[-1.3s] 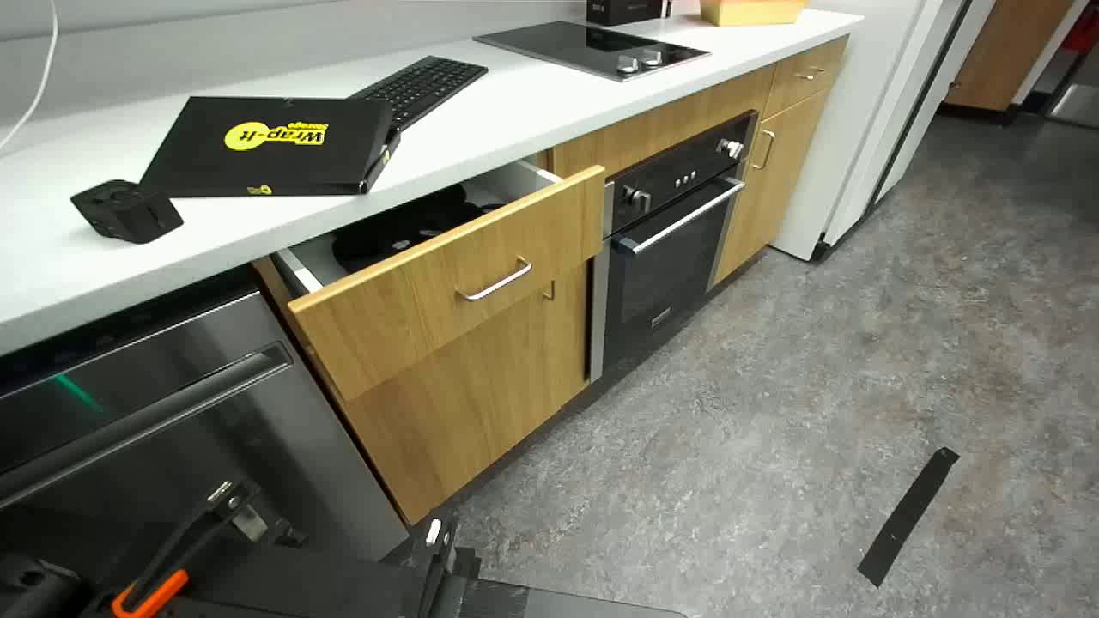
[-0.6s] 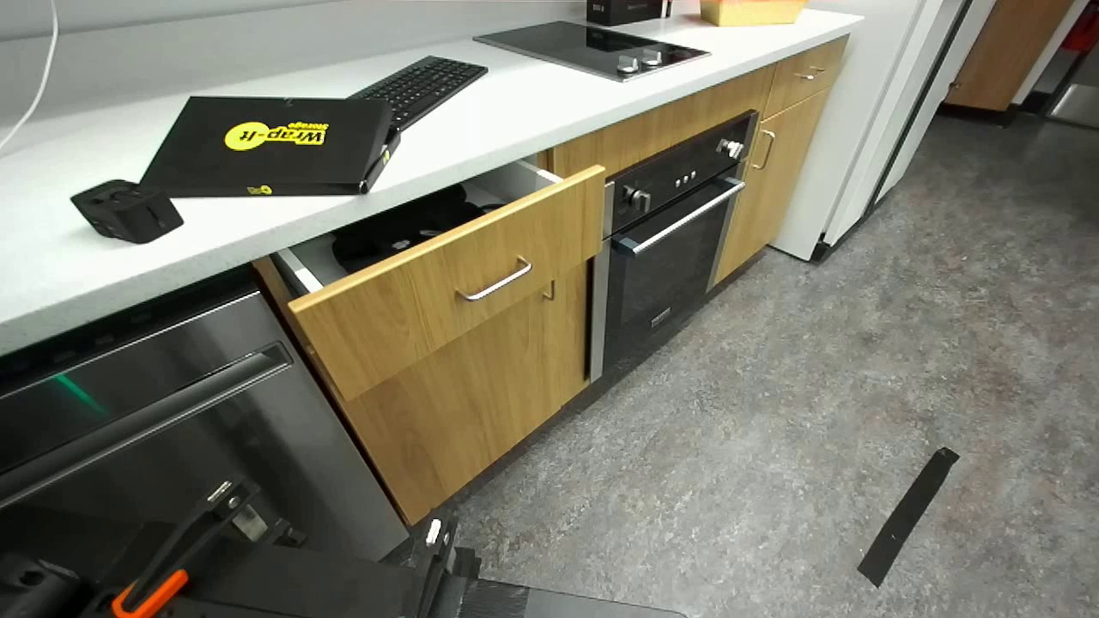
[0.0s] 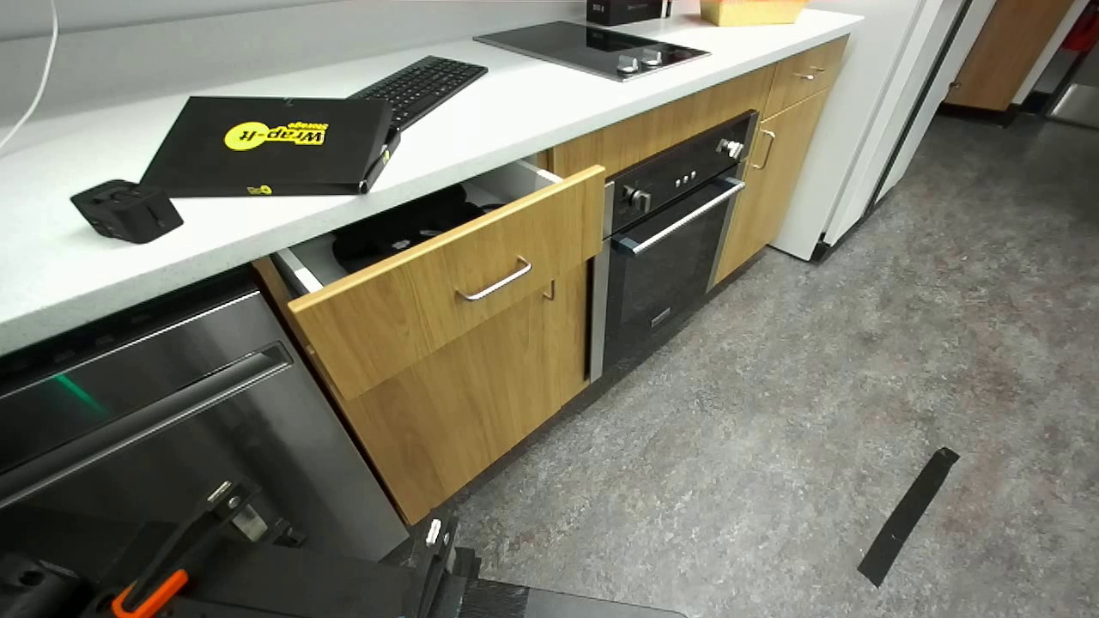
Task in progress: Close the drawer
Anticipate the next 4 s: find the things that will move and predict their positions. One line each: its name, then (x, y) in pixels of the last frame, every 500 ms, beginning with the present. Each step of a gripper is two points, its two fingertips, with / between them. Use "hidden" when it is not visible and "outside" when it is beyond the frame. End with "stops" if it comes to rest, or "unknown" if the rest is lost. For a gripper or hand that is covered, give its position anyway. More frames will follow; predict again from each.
wooden drawer with metal handle: (441, 266) (441, 266) (441, 266) (441, 266) (441, 266) (441, 266) (431, 258) (417, 248) (405, 239)
black robot gripper: outside (366, 29)/(483, 70) (453, 108)/(547, 149) (541, 226)/(611, 265) (567, 266)/(623, 303) (568, 282)/(619, 319) (544, 274)/(592, 310) (514, 261)/(560, 295) (488, 249)/(532, 282)

